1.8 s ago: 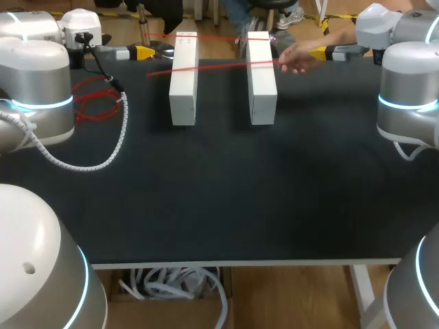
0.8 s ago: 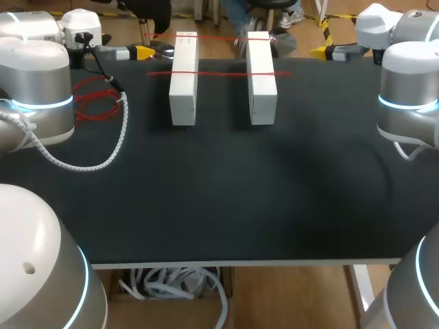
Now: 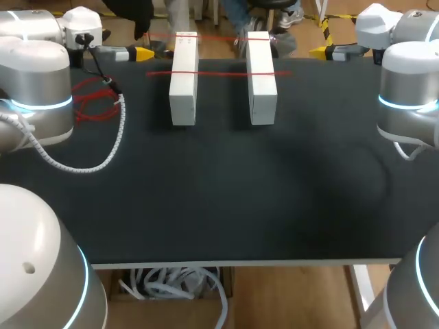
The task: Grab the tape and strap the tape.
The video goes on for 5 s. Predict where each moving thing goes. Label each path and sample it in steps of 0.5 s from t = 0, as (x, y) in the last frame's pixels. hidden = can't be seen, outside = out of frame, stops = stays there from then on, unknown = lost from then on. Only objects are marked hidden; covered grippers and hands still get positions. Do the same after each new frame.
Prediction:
robot's left gripper: (129, 43) (114, 51) (125, 55) (140, 60) (145, 66) (147, 68) (149, 66) (150, 66) (150, 66) (150, 68) (148, 71)

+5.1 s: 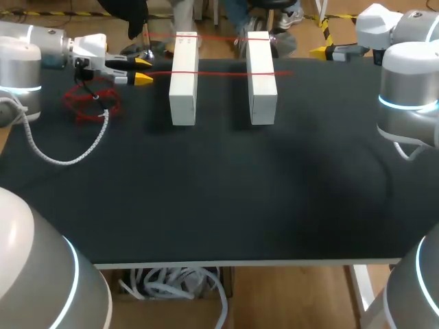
red cable tie: (219, 73) (219, 73) (219, 73) (219, 72) (219, 72) (219, 64) (224, 52) (226, 36) (233, 15) (237, 1) (276, 5)
robot's left gripper: (148, 72) (148, 73) (149, 72) (148, 72) (147, 70) (147, 56) (152, 39) (159, 25) (162, 9) outside outside

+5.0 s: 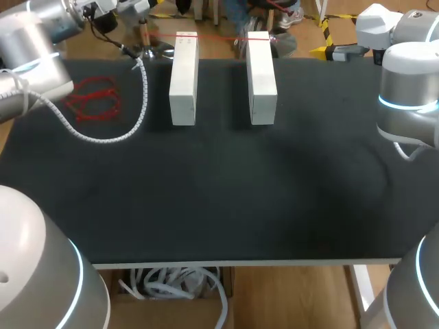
red cable tie: (276, 5) (288, 2) hidden hidden hidden hidden hidden hidden hidden hidden hidden
robot's right gripper: (332, 36) (332, 36) (332, 36) (332, 36) (332, 36) (331, 28) (329, 22) (331, 15) (329, 15) (323, 16) (328, 17)

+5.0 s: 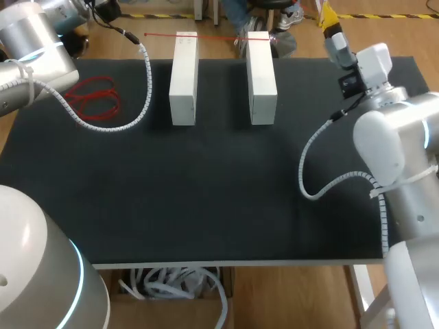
robot's right gripper: (328, 17) (334, 18) (331, 14) (328, 18) (327, 28) (319, 16) (323, 7) (318, 3) outside outside outside

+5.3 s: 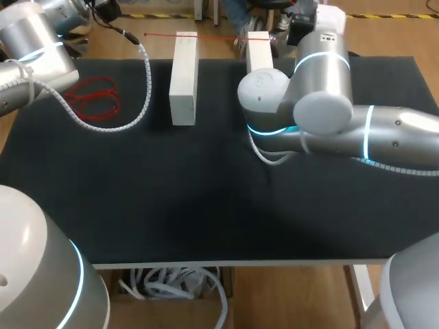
red cable tie: hidden hidden hidden hidden hidden hidden hidden hidden (283, 1) (278, 1) (269, 4)
robot's right gripper: outside outside outside outside outside outside outside outside outside (303, 3) (305, 5)

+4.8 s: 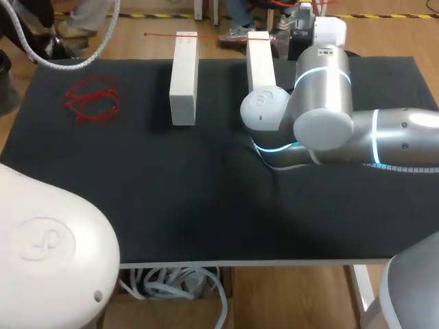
red cable tie: (273, 2) (264, 8) (259, 11) (255, 14) (252, 15) (249, 16) (248, 14) (250, 11) (243, 15) (245, 10) (230, 9)
robot's right gripper: (305, 5) (305, 6) (301, 7) (301, 8) (302, 8) (303, 8) (305, 6) (309, 13) (305, 9) (309, 4) outside

